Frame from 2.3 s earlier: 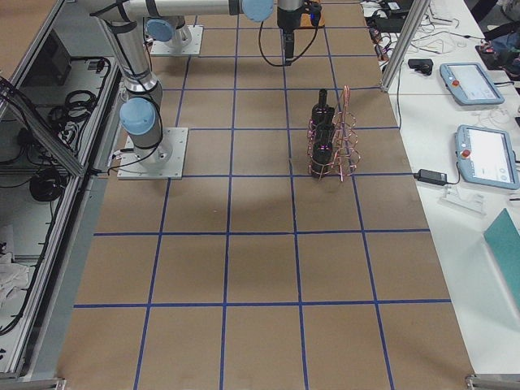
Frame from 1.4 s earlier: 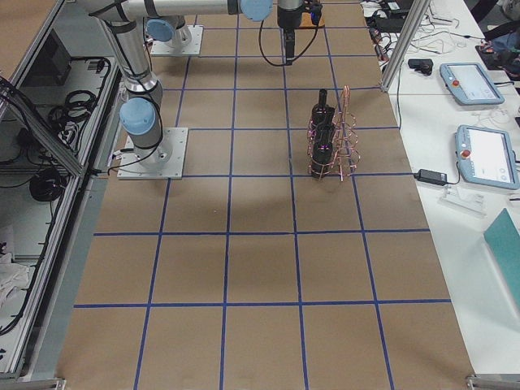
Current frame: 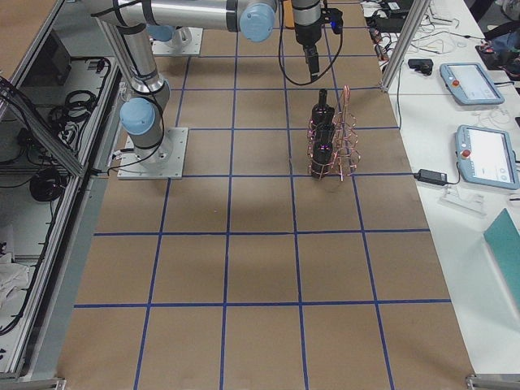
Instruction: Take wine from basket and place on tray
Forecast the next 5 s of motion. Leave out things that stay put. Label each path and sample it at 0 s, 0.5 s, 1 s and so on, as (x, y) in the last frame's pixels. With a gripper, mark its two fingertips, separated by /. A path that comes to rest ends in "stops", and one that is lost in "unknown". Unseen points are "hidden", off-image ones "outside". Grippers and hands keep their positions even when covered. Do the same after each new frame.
dark wine bottle: (323, 136) (323, 136) (323, 136) (323, 136) (324, 136) (324, 134) (324, 121) (313, 110) (303, 95) (296, 77) (285, 64)
robot's right gripper: (310, 64)/(314, 80) (321, 88)/(326, 105) (327, 104)/(330, 119) (328, 109)/(331, 122) (328, 115)/(330, 121) (329, 113)/(330, 120) (329, 103)/(330, 110) (316, 82)/(317, 89) (302, 68)/(303, 75) (295, 47)/(294, 53) (286, 35)/(285, 40)

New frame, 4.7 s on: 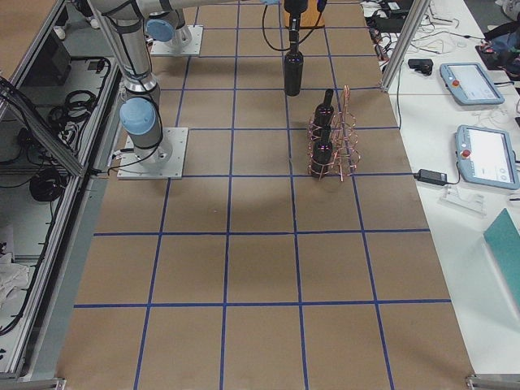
dark wine bottle: (293, 71) (281, 62) (271, 56) (265, 56) stops
robot's left gripper: outside outside outside outside outside outside outside outside/(271, 2) (271, 8)/(273, 19) (276, 9)/(278, 21) (271, 22)/(274, 34)
robot's right gripper: (294, 42)/(293, 48) (281, 33)/(280, 38) (269, 31)/(267, 36) (264, 32)/(262, 37) (264, 32)/(261, 38) (269, 26)/(264, 39) (282, 32)/(278, 45) (296, 43)/(293, 58) (298, 53)/(297, 68) stops

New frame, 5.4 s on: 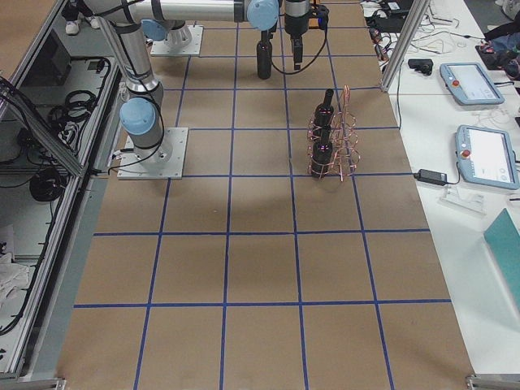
robot's left gripper: (268, 26)/(270, 38) (264, 29)/(266, 40) (261, 31)/(263, 39) (261, 34)/(262, 38) (262, 34)/(263, 37) (263, 36)/(263, 38) (265, 35)/(266, 39) (271, 30)/(273, 39) stops

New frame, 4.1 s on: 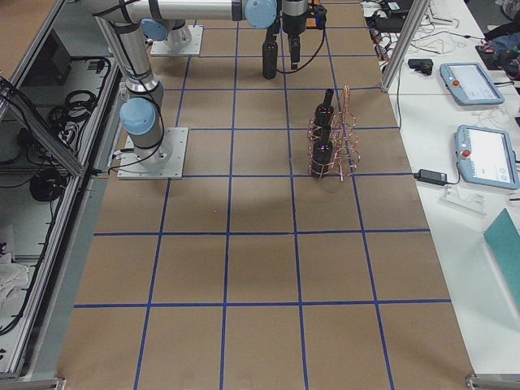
robot's left gripper: (272, 31)/(274, 39) (271, 33)/(272, 40) (270, 33)/(271, 37) (276, 23)/(277, 27) outside outside outside outside outside outside outside

